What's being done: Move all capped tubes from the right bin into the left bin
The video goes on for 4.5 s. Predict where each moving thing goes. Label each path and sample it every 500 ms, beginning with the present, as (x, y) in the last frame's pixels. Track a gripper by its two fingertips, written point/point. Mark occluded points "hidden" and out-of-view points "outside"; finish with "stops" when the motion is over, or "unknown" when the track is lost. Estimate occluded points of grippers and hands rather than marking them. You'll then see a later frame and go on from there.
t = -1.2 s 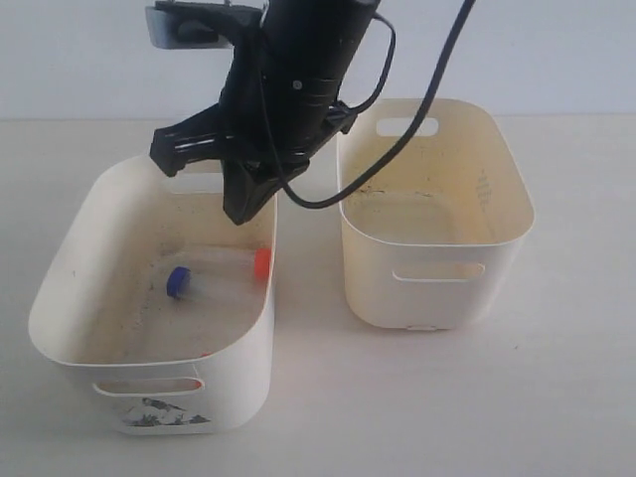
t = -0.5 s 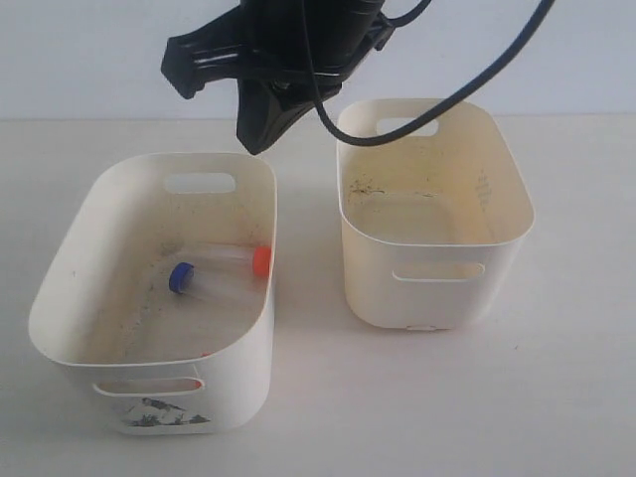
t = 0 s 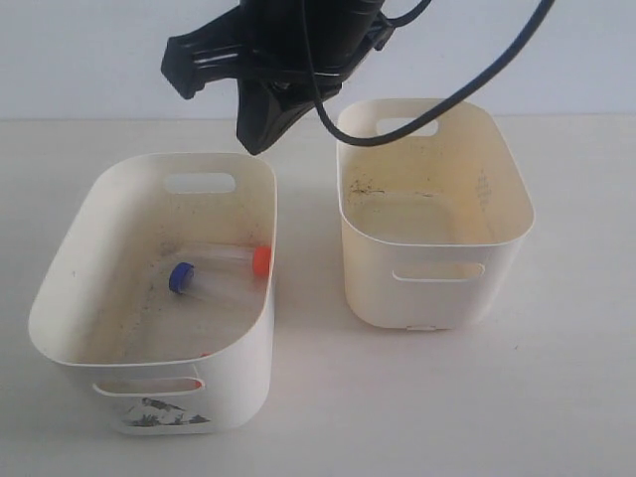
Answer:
robot's right gripper: (236, 152)/(236, 152) (294, 112)/(294, 112) (442, 40)/(442, 39) (586, 115)/(587, 115) outside outside outside stops

